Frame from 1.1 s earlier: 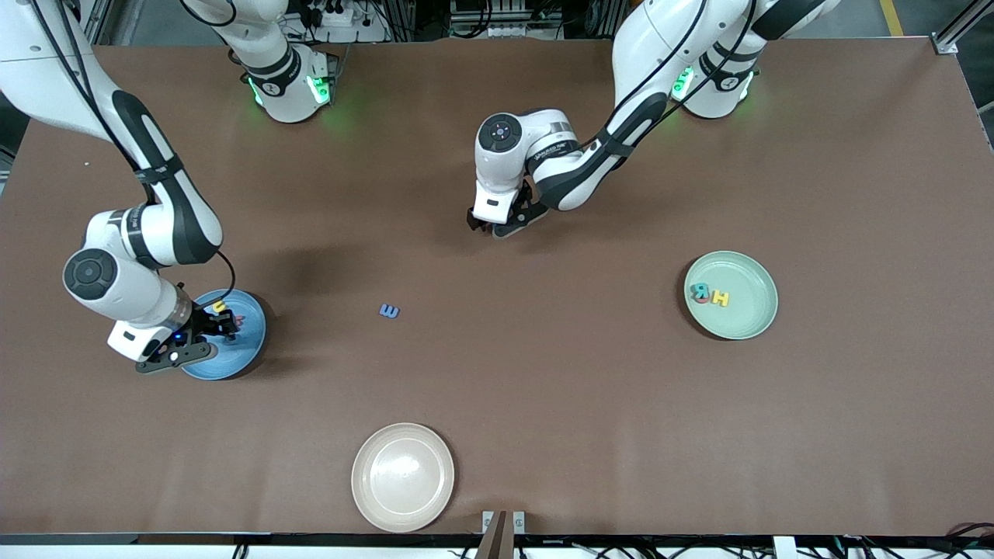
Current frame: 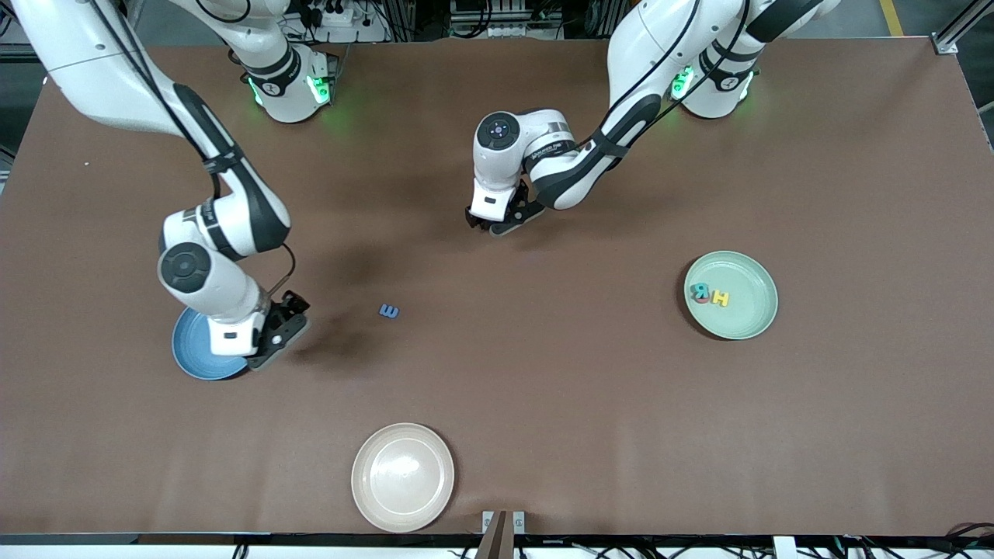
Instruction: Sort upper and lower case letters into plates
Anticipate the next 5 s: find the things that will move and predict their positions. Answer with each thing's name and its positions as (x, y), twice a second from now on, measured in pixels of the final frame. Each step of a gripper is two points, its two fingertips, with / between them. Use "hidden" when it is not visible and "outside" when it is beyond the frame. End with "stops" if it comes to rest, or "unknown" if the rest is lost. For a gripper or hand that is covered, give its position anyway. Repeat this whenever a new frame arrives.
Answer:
robot's left gripper: (480, 226)/(509, 210) (483, 225)/(506, 213) (489, 228)/(501, 222) (508, 250)/(521, 244) (555, 274)/(570, 268) (607, 285)/(623, 280) (664, 293)/(679, 287) (707, 299)/(723, 294) (718, 295)/(734, 290) (708, 301)/(742, 293) (724, 299)/(772, 291)
robot's right gripper: (267, 351)/(301, 321) (312, 345)/(340, 312) (324, 346)/(349, 310) (339, 341)/(362, 305) (366, 332)/(385, 296) (380, 330)/(398, 295) (376, 331)/(393, 299) (384, 323)/(389, 312) (359, 331)/(366, 321) (269, 350)/(279, 341) (226, 345)/(244, 332)

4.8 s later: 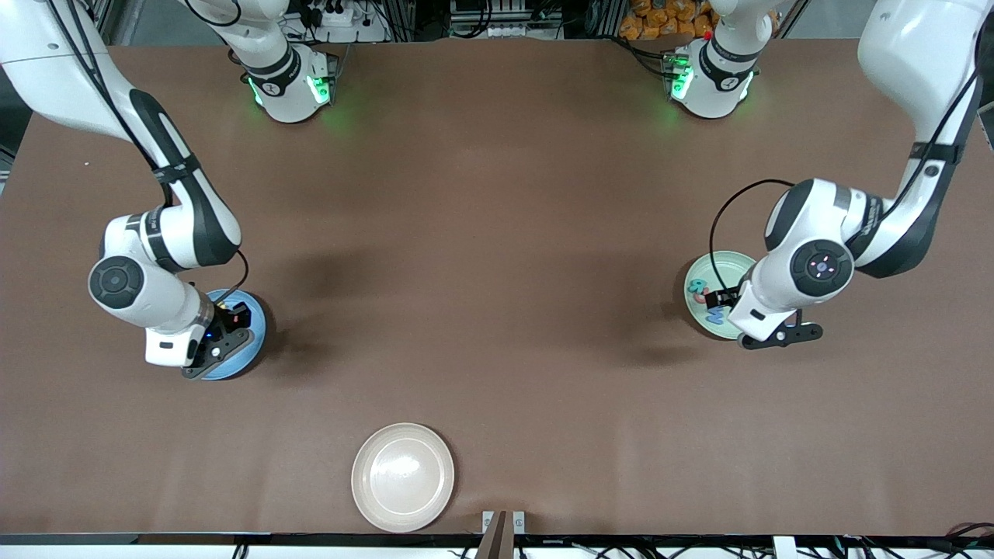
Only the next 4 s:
robot's left gripper: (718, 304)/(764, 295) (735, 292)/(788, 281) (735, 281)/(790, 269) (739, 264)/(798, 255) (769, 245)/(832, 238) (781, 229)/(843, 223) (796, 215)/(859, 211) (803, 214)/(867, 210) (805, 212)/(871, 209)
robot's right gripper: (233, 344)/(244, 336) (211, 352)/(247, 327) (193, 332)/(239, 309) (188, 290)/(242, 272) (143, 257)/(204, 241) (99, 226)/(166, 218) (70, 214)/(136, 209) (59, 207)/(125, 204) (58, 207)/(125, 204)

